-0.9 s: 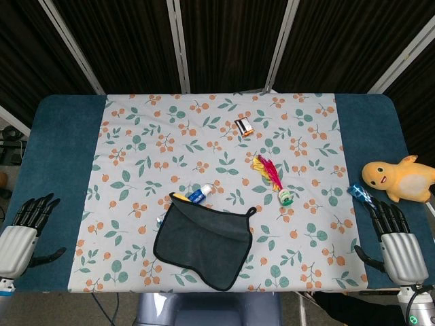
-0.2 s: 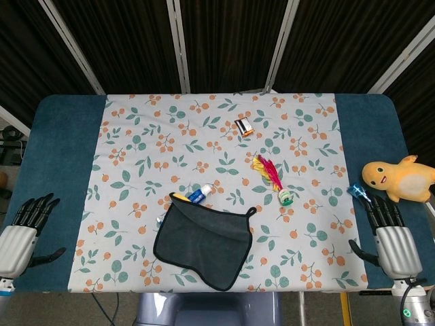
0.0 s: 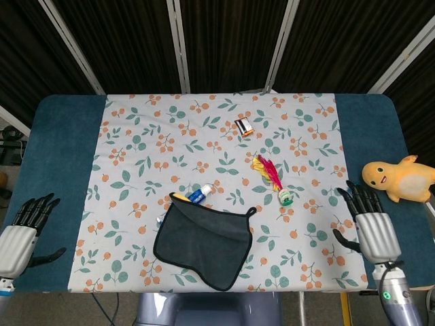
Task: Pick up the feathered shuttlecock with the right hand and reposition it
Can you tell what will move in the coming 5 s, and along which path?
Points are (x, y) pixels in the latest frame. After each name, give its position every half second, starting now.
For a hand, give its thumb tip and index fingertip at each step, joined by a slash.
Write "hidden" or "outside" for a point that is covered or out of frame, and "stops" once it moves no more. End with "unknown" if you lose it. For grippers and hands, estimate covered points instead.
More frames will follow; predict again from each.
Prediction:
colorful feathered shuttlecock: (273, 179) (273, 179) (273, 179) (273, 179) (273, 179) (273, 179) (273, 179) (272, 178) (268, 174) (267, 170) (284, 181)
right robot hand: (334, 230)/(338, 189) (283, 198)/(285, 169) (268, 179)/(273, 155) (265, 176)/(273, 157) (262, 172)/(269, 160) (262, 171)/(267, 162) (263, 169)/(266, 164) (264, 168)/(266, 166) (264, 165)/(265, 163) (268, 163)/(269, 161) (287, 178)/(289, 176)

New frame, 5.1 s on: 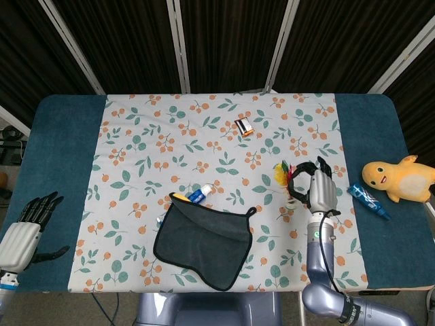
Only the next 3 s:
colorful feathered shuttlecock: (286, 183) (290, 190) (292, 191) (298, 197) (300, 198) (305, 201) (310, 204)
right robot hand: (290, 180)/(292, 178) (299, 188)/(300, 182) (303, 192)/(305, 185) (306, 194)/(308, 188) (308, 195)/(310, 189) (317, 199)/(317, 191) (326, 207)/(337, 184)

